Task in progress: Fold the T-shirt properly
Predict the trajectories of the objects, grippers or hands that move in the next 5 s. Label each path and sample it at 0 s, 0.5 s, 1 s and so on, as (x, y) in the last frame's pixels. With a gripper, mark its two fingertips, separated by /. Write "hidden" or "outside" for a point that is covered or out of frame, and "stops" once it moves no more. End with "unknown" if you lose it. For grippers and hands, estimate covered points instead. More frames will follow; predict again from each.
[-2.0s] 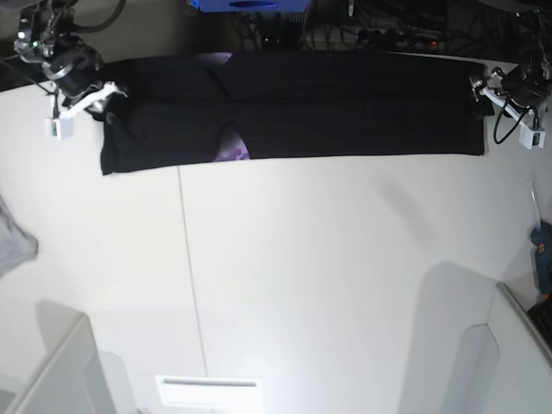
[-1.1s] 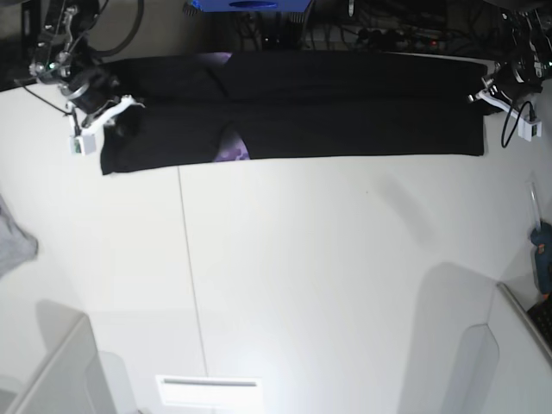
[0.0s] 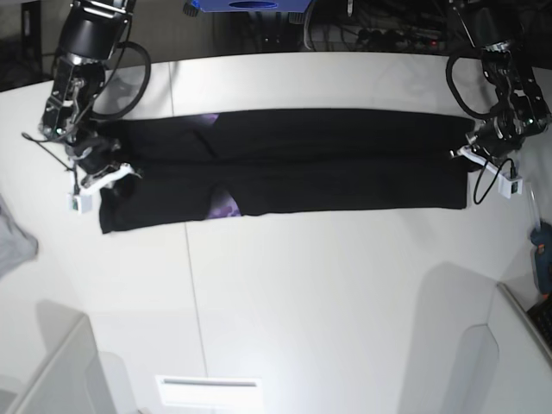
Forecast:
black T-shirt with sun print: (278, 165) (278, 165) (278, 165) (278, 165) (282, 165) (293, 164) (304, 164) (293, 165) (277, 166) (267, 166) (263, 166)
robot's left gripper: (463, 164)/(463, 164) (471, 176)/(471, 176) (511, 171)/(490, 182) (486, 172)/(452, 184) (470, 166)/(450, 174) (461, 167)/(459, 168) (488, 165)/(485, 166) (471, 179)/(468, 179) (398, 175)/(395, 174) (351, 174)/(347, 173) (315, 179)/(311, 178)
robot's right gripper: (123, 196)/(123, 196) (121, 211)/(121, 211) (121, 209)/(121, 209) (123, 204)/(123, 204) (127, 201)/(126, 201) (126, 200)/(126, 200) stops

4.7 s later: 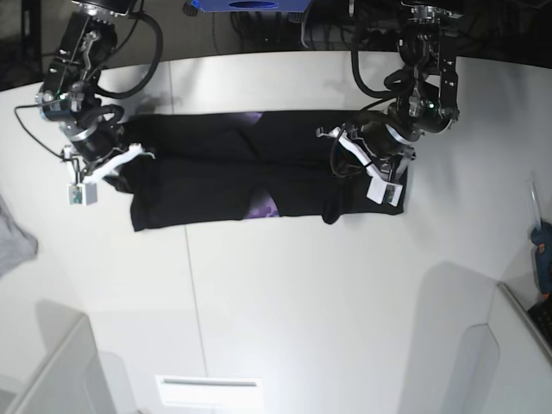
black T-shirt with sun print: (264, 166) (262, 166) (260, 166) (258, 166) (258, 166) (258, 166) (258, 166) (258, 166) (259, 166) (258, 166) (239, 167)
robot's left gripper: (334, 174)/(331, 174) (309, 175)/(305, 174) (302, 181)/(299, 180) (296, 176)/(292, 176) (302, 179)/(284, 174) (288, 175)/(260, 166) (398, 158)/(397, 158) (450, 141)/(450, 141) (448, 143)/(448, 143) (428, 148)/(428, 148) (373, 170)/(373, 170)
robot's right gripper: (127, 196)/(126, 196) (127, 196)/(126, 196) (126, 196)/(126, 196) (126, 196)/(126, 196) (126, 196)/(126, 196) (134, 189)/(134, 189) (149, 206)/(126, 199) (144, 198)/(125, 188) (154, 188)/(137, 176) (165, 185)/(150, 177) (147, 183)/(144, 181)

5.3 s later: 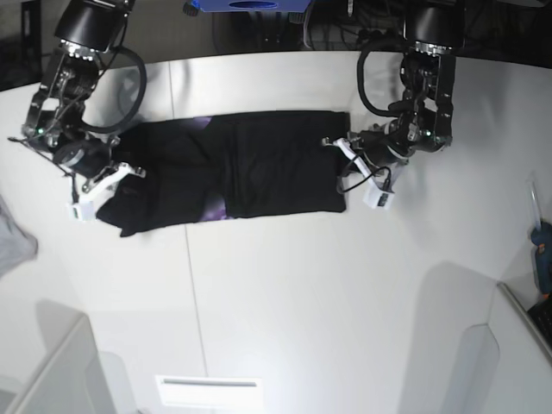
black T-shirt with sun print: (229, 167) (243, 166) (259, 168) (271, 167) (273, 166) stops
robot's left gripper: (333, 168)/(333, 168) (327, 166)/(327, 165) (327, 164)/(327, 164) (328, 164)/(327, 164) (354, 154)/(354, 154) (403, 123)/(402, 123) (447, 131)/(447, 131) (448, 127)/(448, 127) (474, 130)/(474, 130) (496, 101)/(496, 101) (496, 102)/(496, 102)
robot's right gripper: (136, 198)/(133, 197) (183, 198)/(180, 198) (230, 191)/(226, 191) (261, 187)/(257, 187) (282, 180)/(278, 179) (281, 180)/(277, 180) (291, 175)/(273, 175) (332, 168)/(313, 171) (368, 157)/(348, 166) (278, 219)/(277, 219) (277, 208)/(276, 208)

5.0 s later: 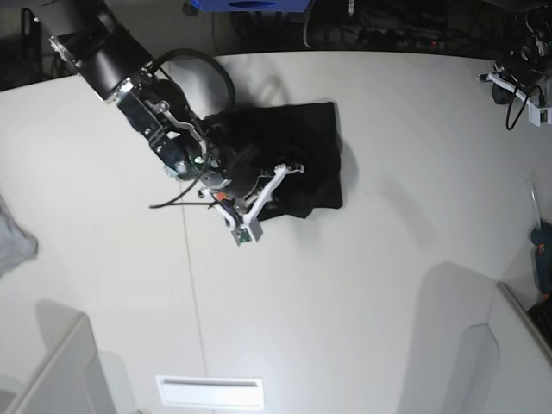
black T-shirt with sun print: (273, 162) (278, 163) (278, 163) (278, 163) (279, 162) (280, 160) (281, 160) (281, 160) (280, 157) (279, 150) (287, 136)
robot's left gripper: (496, 102)/(496, 102) (489, 103)/(489, 103) (493, 103)/(492, 103) (492, 105)/(491, 105) (492, 106)/(492, 106) (446, 123)/(446, 123) (403, 155)/(364, 145) (363, 163)/(331, 159) (338, 164)/(319, 164) (324, 157)/(320, 156) (322, 165)/(319, 161)
robot's right gripper: (277, 208)/(276, 208) (336, 194)/(336, 194) (268, 200)/(267, 200) (272, 155)/(271, 155) (334, 130)/(334, 130) (298, 179)/(298, 179) (234, 169)/(234, 169) (213, 166)/(213, 166) (209, 168)/(209, 168) (208, 168)/(207, 168) (173, 156)/(173, 156)

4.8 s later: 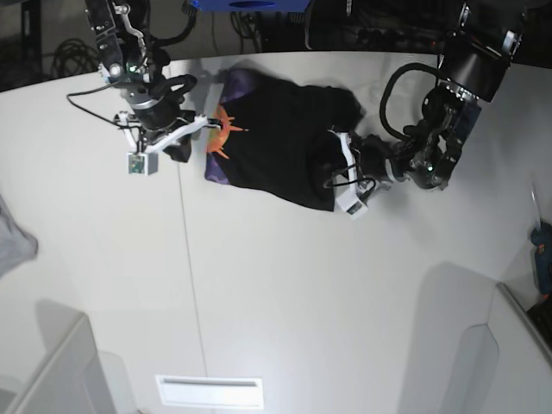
black T-shirt with sun print: (283, 137) (294, 134) (297, 138) (291, 146) (289, 148) stops
robot's left gripper: (323, 162)/(320, 159) (315, 172)/(313, 167) (302, 186)/(302, 181) (294, 190)/(294, 185) (282, 189)/(283, 184) (281, 193)/(282, 188) (265, 272)/(272, 233) (352, 290)/(352, 290) (414, 187)/(414, 187) (446, 115)/(446, 115) (456, 18)/(456, 18)
robot's right gripper: (182, 166)/(182, 166) (158, 140)/(158, 140) (168, 129)/(168, 129) (168, 131)/(168, 131) (170, 125)/(170, 125) (170, 127)/(170, 127) (170, 126)/(170, 126) (139, 125)/(139, 125) (129, 111)/(129, 111) (125, 102)/(125, 102) (110, 64)/(110, 64)

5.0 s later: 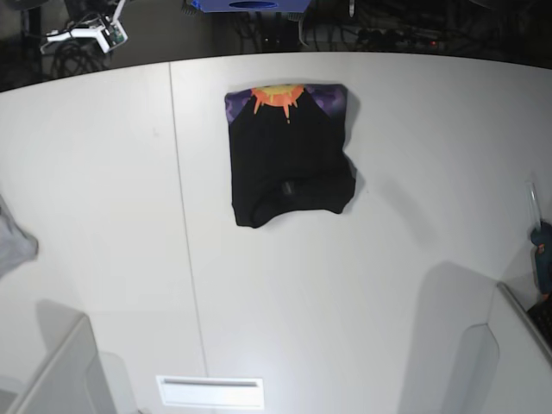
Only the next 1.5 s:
robot's left gripper: (459, 26)/(459, 26) outside outside outside
robot's right gripper: (111, 66)/(111, 66) (153, 0)/(153, 0) outside outside

